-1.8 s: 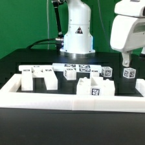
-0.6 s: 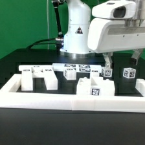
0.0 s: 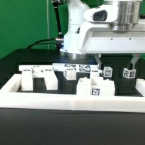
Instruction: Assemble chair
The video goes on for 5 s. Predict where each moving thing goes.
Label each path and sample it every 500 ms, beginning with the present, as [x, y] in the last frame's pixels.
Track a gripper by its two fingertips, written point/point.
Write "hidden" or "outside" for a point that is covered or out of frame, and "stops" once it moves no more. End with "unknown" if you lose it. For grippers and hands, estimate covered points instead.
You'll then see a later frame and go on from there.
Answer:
white chair seat: [96, 88] [96, 88] [96, 88] [94, 88] [93, 88] [94, 88] [105, 90] [118, 91] [125, 93] [126, 93] [126, 93]
gripper: [104, 69]/[128, 68] [101, 72]/[127, 73] [99, 80]/[123, 81] [102, 85]/[118, 86] [109, 85]/[111, 85] [109, 85]/[111, 85] [119, 86]/[120, 86] [136, 89]/[137, 89] [141, 90]/[142, 90] [143, 89]/outside [128, 73]/outside

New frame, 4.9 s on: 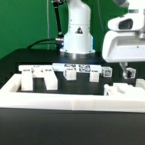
white chair leg: [94, 76] [94, 76] [94, 76] [94, 76] [94, 76] [94, 76] [94, 76] [94, 76] [94, 76] [94, 76] [99, 71]
gripper: [132, 78]/outside [112, 64]/[135, 64] [105, 63]/[127, 64] [87, 64]/[108, 66] [84, 65]/[104, 66] [84, 65]/[105, 66] [84, 67]/[104, 68] [84, 72]/[104, 73] [84, 76]/[104, 77] [90, 76]/[98, 77] [92, 74]/[101, 75]

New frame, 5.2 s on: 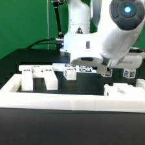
white chair leg: [102, 68] [106, 66] [110, 65] [116, 64] [128, 58] [130, 60] [137, 62] [142, 69] [142, 71] [142, 74] [143, 77]
gripper: [97, 68]/[106, 68] [98, 70]/[108, 71] [107, 61]/[117, 62] [109, 64]/[119, 64] [121, 54]/[132, 54] [129, 52]/[141, 52] [131, 54]/[142, 54] [140, 63]/outside [139, 63]/outside [140, 65]/outside [141, 70]/outside

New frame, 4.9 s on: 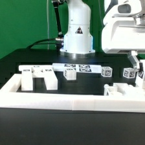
white chair leg: [143, 77] [144, 79] [144, 80] stops
gripper: [141, 69]/outside [142, 74]/outside [143, 74]/outside [140, 74]/outside [135, 70]/outside [137, 65]/outside [135, 70]/outside [137, 73]/outside [144, 73]/outside [144, 73]/outside [143, 72]/outside

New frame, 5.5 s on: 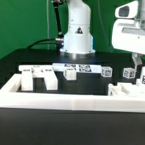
gripper: [142, 72]/outside [143, 71]/outside [143, 71]/outside [140, 69]/outside [137, 71]/outside [137, 72]/outside [139, 73]/outside [144, 73]/outside [144, 72]/outside [144, 72]/outside outside

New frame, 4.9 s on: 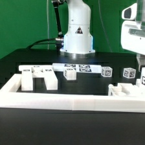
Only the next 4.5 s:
gripper: outside outside [142, 70]/outside [140, 71]/outside [140, 73]/outside [140, 74]/outside outside stops

